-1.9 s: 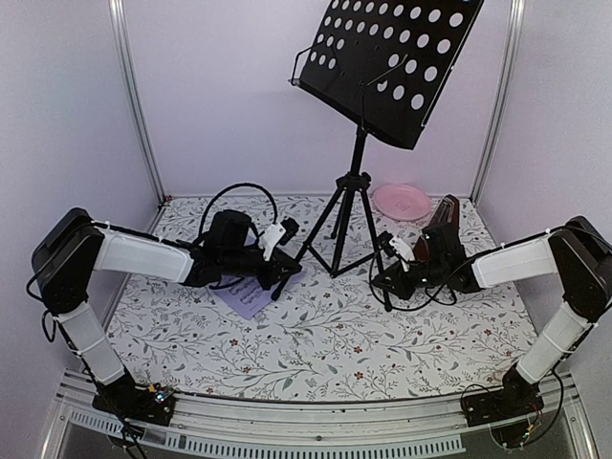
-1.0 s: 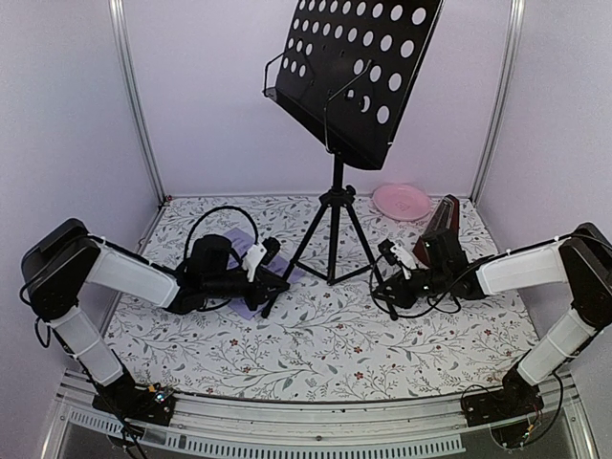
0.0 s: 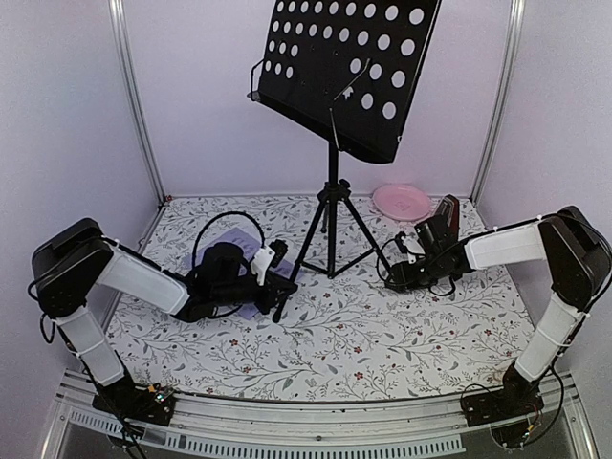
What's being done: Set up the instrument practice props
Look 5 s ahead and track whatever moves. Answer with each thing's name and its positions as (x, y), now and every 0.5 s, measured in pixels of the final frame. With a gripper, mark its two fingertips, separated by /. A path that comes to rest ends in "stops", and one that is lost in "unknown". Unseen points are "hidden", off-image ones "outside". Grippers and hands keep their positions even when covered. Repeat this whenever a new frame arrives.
black music stand: (336, 142) (356, 143) (374, 146) (376, 147) (376, 147) (376, 147) (378, 145) (361, 142) (338, 139) (324, 137) (322, 136)
robot's left gripper: (293, 288)/(296, 290) (314, 293)/(316, 295) (339, 312)/(344, 317) (320, 323)/(330, 334) (296, 284)/(308, 294) (288, 280)/(301, 291) (278, 274)/(292, 285) (258, 262)/(273, 272) (235, 257)/(251, 265) (210, 265)/(230, 266) (239, 273)/(259, 276)
robot's right gripper: (388, 283)/(404, 281) (396, 274)/(424, 271) (398, 246)/(427, 244) (405, 235)/(431, 232) (379, 202)/(398, 199) (358, 180)/(378, 180) (359, 179)/(367, 177) (346, 179)/(352, 176) (321, 176)/(324, 172) (311, 172)/(312, 167) (313, 163)/(321, 140)

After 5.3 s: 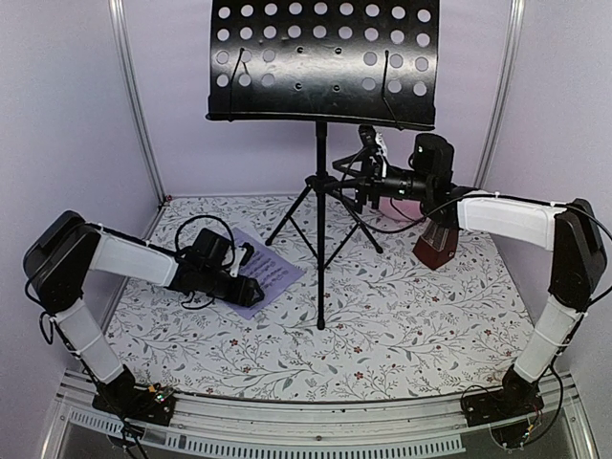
purple sheet music: (243, 271) (241, 296) (241, 301) (241, 301) (241, 301) (241, 301) (241, 301) (241, 299) (241, 296) stops
robot's left gripper: (244, 293)/(263, 298) (232, 331)/(252, 338) (199, 302)/(221, 295) (190, 314)/(206, 300) (194, 315)/(206, 299) (195, 319)/(206, 302) (198, 321)/(209, 304) (205, 316)/(215, 301) (211, 307)/(219, 296) (207, 305)/(215, 295) (217, 298)/(219, 296)
robot's right gripper: (326, 188)/(335, 166) (342, 214)/(349, 192) (319, 242)/(329, 223) (269, 273)/(282, 259) (258, 289)/(266, 282) (263, 296)/(266, 293) (269, 306)/(270, 304) (269, 306)/(270, 305) (269, 306)/(269, 305) (268, 306)/(269, 306) (266, 310)/(268, 307)

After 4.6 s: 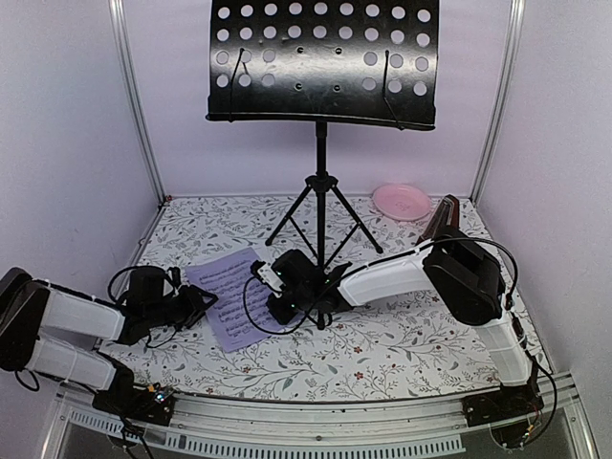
black music stand: (321, 136) (321, 136) (321, 136) (321, 136) (321, 136) (321, 136) (321, 136) (321, 136) (325, 139) (333, 147) (335, 150)
purple sheet music: (242, 297) (241, 289) (229, 257) (228, 241) (253, 244) (279, 239) (334, 226) (350, 216) (361, 205) (362, 188) (358, 145)
robot's left gripper: (208, 307)/(217, 297) (218, 295)/(218, 294) (203, 254)/(203, 254) (191, 249)/(191, 249) (209, 258)/(209, 258) (228, 242)/(224, 249) (232, 241)/(243, 245) (290, 279)/(304, 288) (332, 286)/(340, 293) (347, 305)/(350, 308) (295, 280)/(311, 289)
robot's right gripper: (268, 306)/(269, 306) (266, 311)/(271, 307) (283, 255)/(300, 240) (307, 260)/(316, 242) (311, 254)/(305, 236) (302, 247)/(301, 247) (357, 225)/(357, 225) (374, 228)/(374, 228) (390, 210)/(390, 210) (390, 208)/(390, 208) (389, 172)/(389, 172)

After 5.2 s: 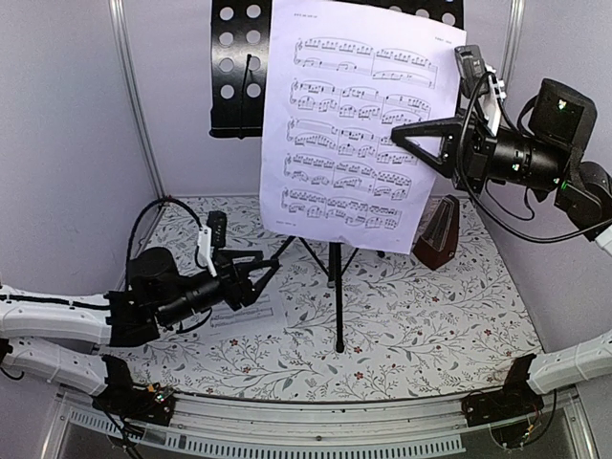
purple sheet music: (356, 126) (365, 80) (360, 50) (351, 41) (346, 39) (338, 40) (324, 43) (307, 45) (295, 44) (284, 43) (280, 43)
robot's left gripper: (264, 255)/(279, 265) (225, 172)/(241, 182) (207, 79)/(222, 75) (225, 79)/(237, 75) (242, 82)/(252, 78) (248, 80)/(249, 80) (247, 81)/(247, 80) (252, 80)/(253, 80) (254, 80)/(255, 80) (255, 80)/(256, 80) (247, 82)/(259, 78)
robot's right gripper: (392, 132)/(392, 131) (403, 67)/(403, 67) (394, 42)/(394, 41) (385, 28)/(385, 28) (377, 35)/(377, 35) (370, 32)/(370, 32) (353, 36)/(353, 36) (337, 30)/(337, 29) (322, 30)/(323, 30) (312, 34)/(315, 28) (309, 34)/(326, 8)

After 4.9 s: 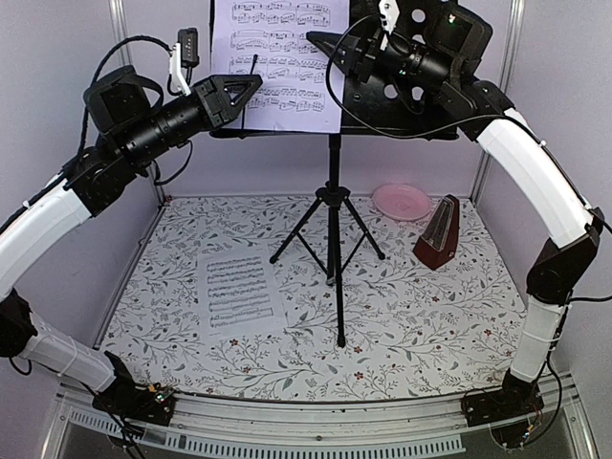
robot's left gripper: (251, 83)/(260, 80) (213, 75)/(227, 69) (190, 81)/(212, 78) (199, 84)/(214, 87) (210, 88)/(220, 90) (213, 88)/(219, 89) (215, 87)/(220, 88) (222, 76)/(225, 76) (217, 75)/(217, 75) (196, 81)/(217, 80) (164, 153)/(188, 143)
robot's right gripper: (309, 35)/(323, 13) (310, 36)/(342, 1) (340, 33)/(373, 5) (376, 84)/(401, 63) (411, 83)/(433, 66) (409, 86)/(431, 69) (409, 86)/(431, 69) (409, 86)/(431, 69) (408, 88)/(430, 70) (407, 91)/(429, 73) (400, 167)/(408, 139)

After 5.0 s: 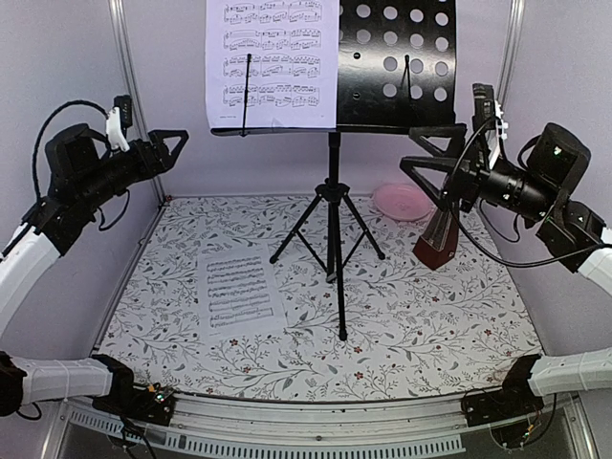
white sheet music: (240, 292) (240, 292) (240, 292) (240, 292) (240, 291) (240, 289) (239, 287) (239, 288) (226, 274) (201, 248) (205, 257)
robot's left gripper: (163, 145)/(187, 136) (181, 242)/(202, 227) (181, 283)/(202, 264) (185, 294)/(204, 276) (194, 291)/(210, 273) (205, 286)/(218, 268) (212, 255)/(223, 238) (205, 265)/(210, 260) (193, 255)/(193, 255) (192, 224)/(192, 224) (202, 256)/(202, 256)
robot's right gripper: (402, 161)/(410, 133) (316, 277)/(330, 260) (266, 288)/(283, 276) (260, 292)/(264, 289) (272, 290)/(273, 289) (272, 289)/(273, 288) (272, 288)/(272, 288) (270, 291)/(271, 290) (255, 272)/(271, 259) (269, 266)/(283, 246) (312, 249)/(324, 217)

